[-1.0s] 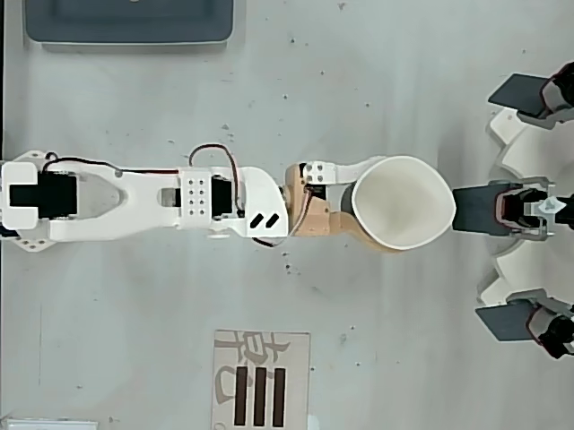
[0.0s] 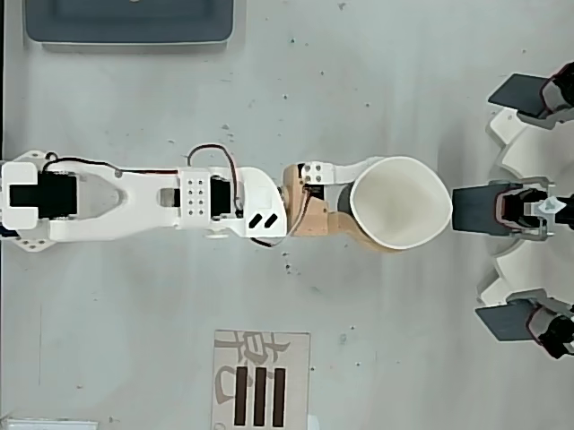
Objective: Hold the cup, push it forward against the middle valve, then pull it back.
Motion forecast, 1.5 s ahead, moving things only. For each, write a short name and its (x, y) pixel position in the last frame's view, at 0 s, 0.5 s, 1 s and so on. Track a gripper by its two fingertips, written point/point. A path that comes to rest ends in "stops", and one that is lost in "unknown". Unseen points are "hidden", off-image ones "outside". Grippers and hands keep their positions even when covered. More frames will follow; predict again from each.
paper cup with white interior: (397, 202) (430, 205) (462, 205) (405, 205)
dark gray valve lever: (484, 210) (489, 210) (514, 211) (484, 210)
white and tan gripper: (394, 159)/(401, 250) (429, 162)/(435, 252) (460, 162)/(466, 252) (403, 163)/(408, 252)

